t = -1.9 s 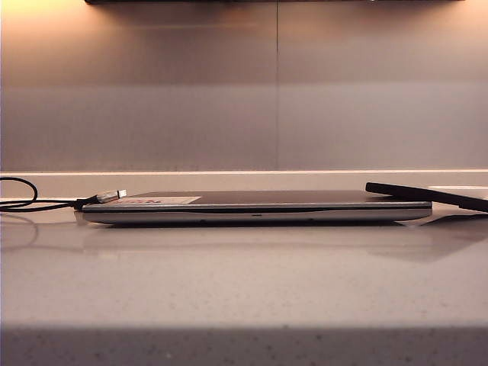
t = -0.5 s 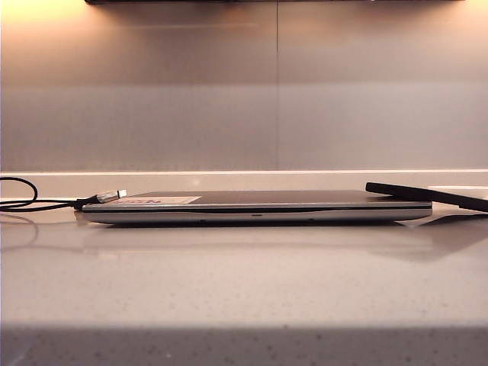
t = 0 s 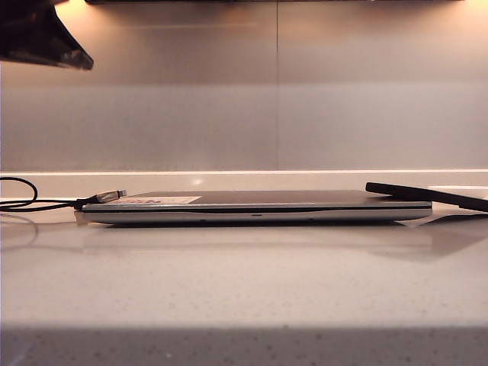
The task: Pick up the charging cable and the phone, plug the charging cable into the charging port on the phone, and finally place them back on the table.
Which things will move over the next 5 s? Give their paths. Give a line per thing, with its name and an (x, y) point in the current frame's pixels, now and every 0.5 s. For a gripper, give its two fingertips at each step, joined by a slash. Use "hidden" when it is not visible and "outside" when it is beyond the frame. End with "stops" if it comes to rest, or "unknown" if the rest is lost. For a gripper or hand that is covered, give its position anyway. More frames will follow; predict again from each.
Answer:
black charging cable: (61, 202) (61, 202) (61, 202) (61, 202) (61, 202) (61, 202) (62, 202) (59, 184) (60, 111) (64, 47) (72, 42)
robot's left gripper: (91, 65)/(94, 65) (87, 134)/(89, 136) (65, 177)/(78, 194) (69, 171)/(82, 189) (67, 189)/(80, 208) (78, 197)/(91, 216) (86, 203)/(100, 222) (100, 214)/(101, 216) (110, 87)/(113, 87) (141, 19)/(145, 16) (151, 17)/(154, 14)

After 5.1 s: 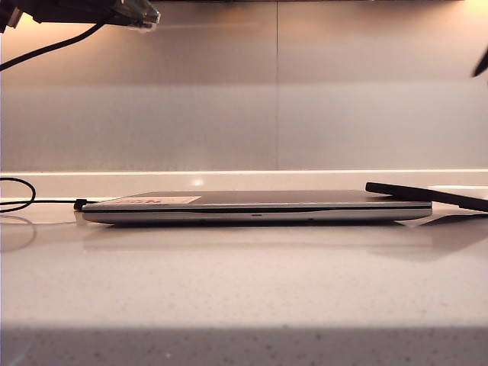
black charging cable: (72, 42) (72, 42) (72, 42) (72, 42) (72, 42) (72, 42) (72, 42) (72, 42) (72, 43) (72, 44) (67, 96)
black phone: (432, 196) (432, 196) (432, 196) (432, 196) (432, 196) (432, 196) (432, 194) (425, 188) (425, 172) (425, 156) (452, 132)
robot's left gripper: (151, 17)/(154, 14) (151, 17)/(154, 14) (151, 17)/(154, 14) (151, 17)/(154, 13) (151, 16)/(155, 13) (151, 17)/(154, 13) (151, 16)/(155, 13) (151, 16)/(155, 13) (151, 16)/(155, 13) (151, 17)/(154, 13) (139, 80)/(143, 78)
robot's right gripper: (486, 73)/outside (453, 113)/outside (464, 121)/outside (462, 165)/outside (461, 174)/outside (448, 177)/(486, 227) (443, 174)/(479, 223) (450, 183)/(471, 211) (458, 188)/(463, 195) (446, 152)/(450, 156) (475, 98)/(481, 100)

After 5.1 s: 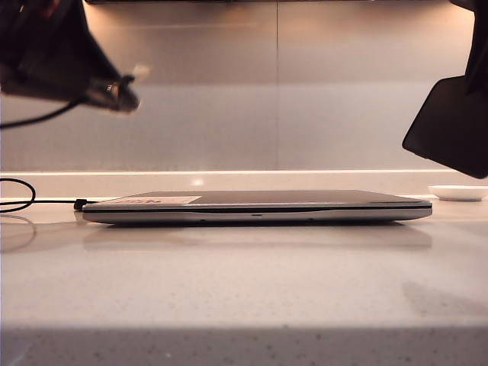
black charging cable: (66, 111) (63, 135) (61, 153) (61, 156) (64, 155) (73, 144) (83, 146) (92, 151) (96, 155) (101, 159) (102, 160)
black phone: (459, 127) (469, 153) (479, 183) (480, 187) (450, 137) (341, 99) (287, 98) (246, 102) stops
robot's left gripper: (134, 105)/(137, 103) (115, 169)/(118, 167) (121, 157)/(124, 156) (122, 156)/(125, 154) (129, 155)/(132, 153) (160, 136)/(163, 131) (168, 113)/(172, 107) (217, 134)/(221, 128) (242, 134)/(245, 128) stops
robot's right gripper: (478, 93)/(484, 95) outside outside outside (478, 145)/(483, 146) (319, 107)/(322, 110) (266, 109)/(268, 112) (243, 106)/(245, 110) (243, 129)/(244, 133) (238, 116)/(239, 120) (235, 114)/(237, 118)

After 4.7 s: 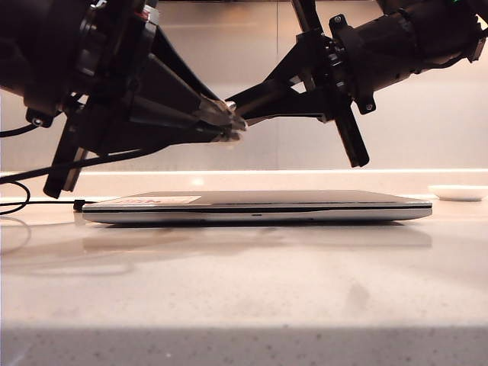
black charging cable: (102, 160) (102, 160) (102, 160) (102, 159) (102, 161) (101, 171) (100, 180) stops
black phone: (249, 104) (249, 103) (249, 102) (249, 101) (250, 101) (242, 98) (243, 103) (245, 107) (243, 110) stops
robot's left gripper: (242, 134)/(245, 127) (242, 134)/(245, 127) (242, 133)/(246, 127) (242, 134)/(246, 127) (242, 135)/(246, 129) (241, 144)/(245, 137) (239, 147)/(243, 140) (235, 162)/(239, 156) stops
robot's right gripper: (236, 114)/(238, 118) (236, 114)/(237, 118) (235, 113)/(236, 117) (234, 111)/(235, 115) (233, 111)/(235, 115) (218, 104)/(220, 109) (231, 116)/(233, 120) (230, 115)/(232, 119) (227, 116)/(229, 121) (223, 116)/(225, 120) (224, 120)/(226, 124)

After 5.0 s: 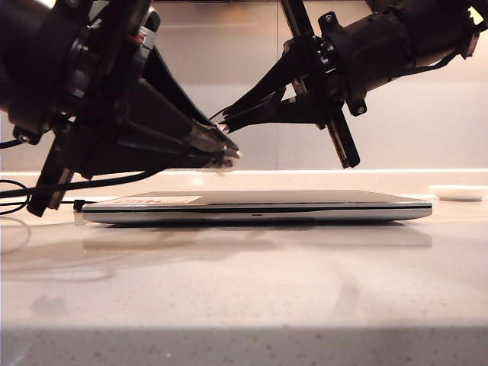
black charging cable: (99, 183) (98, 186) (98, 187) (110, 195) (158, 212) (203, 218) (211, 223) (217, 227) stops
black phone: (241, 113) (239, 115) (237, 116) (250, 125) (337, 135) (432, 144) (448, 173) (461, 197) (458, 205) (457, 210) (457, 210)
robot's left gripper: (235, 161)/(239, 155) (234, 166)/(239, 160) (234, 163)/(239, 157) (231, 154)/(251, 124) (202, 29)/(213, 4) (127, 39)/(130, 36) (127, 40)/(130, 36) (127, 40)/(130, 36) (119, 31)/(122, 27) (85, 1)/outside (50, 62)/(53, 60)
robot's right gripper: (224, 120)/(226, 124) (225, 130)/(227, 134) (216, 126)/(218, 130) (218, 125)/(220, 130) (315, 134)/(317, 138) (446, 141)/(449, 143) (443, 197)/(446, 199) (478, 190)/outside outside outside outside

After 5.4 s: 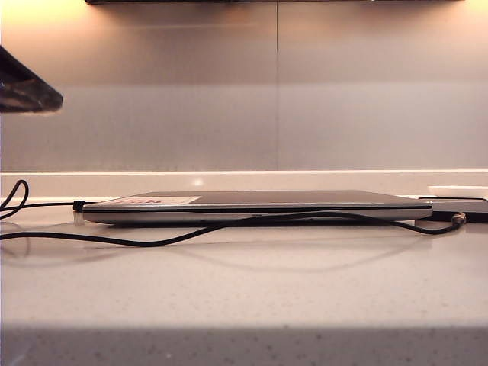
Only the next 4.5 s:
robot's left gripper: (57, 104)/(59, 102) (66, 66)/(68, 63) outside outside outside stops

